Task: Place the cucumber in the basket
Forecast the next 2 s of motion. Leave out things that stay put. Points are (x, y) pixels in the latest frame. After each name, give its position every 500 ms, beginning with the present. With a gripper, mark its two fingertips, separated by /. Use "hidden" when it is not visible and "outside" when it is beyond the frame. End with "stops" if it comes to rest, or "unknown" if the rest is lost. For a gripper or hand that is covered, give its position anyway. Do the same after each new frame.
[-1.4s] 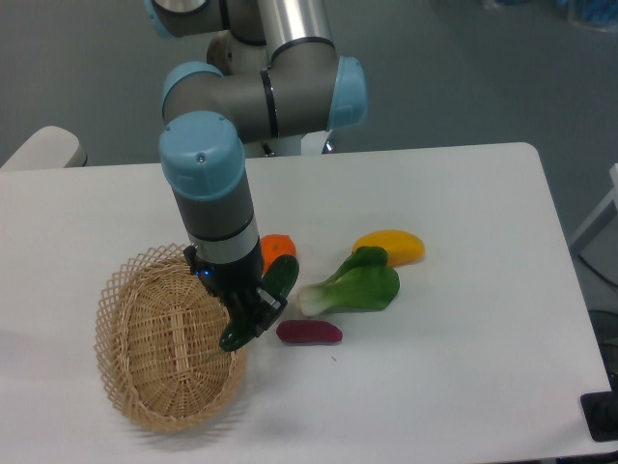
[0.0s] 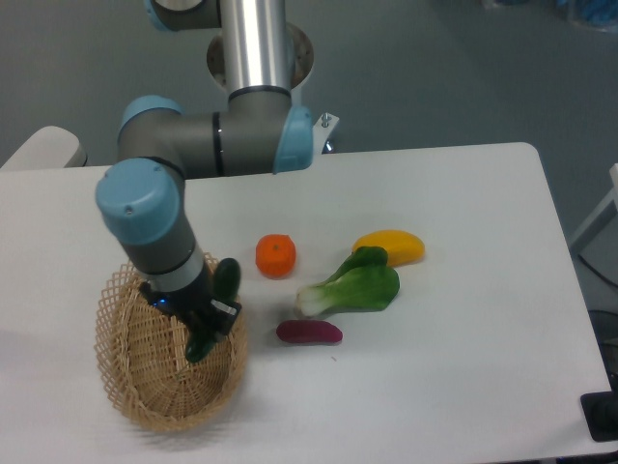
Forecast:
dark green cucumber: (213, 310) (176, 315) (171, 317) (174, 327) (175, 332)
gripper: (222, 338)/(209, 333) (179, 342)/(164, 339) (176, 344)/(161, 340) (203, 347)/(154, 334) (214, 371)/(161, 356)

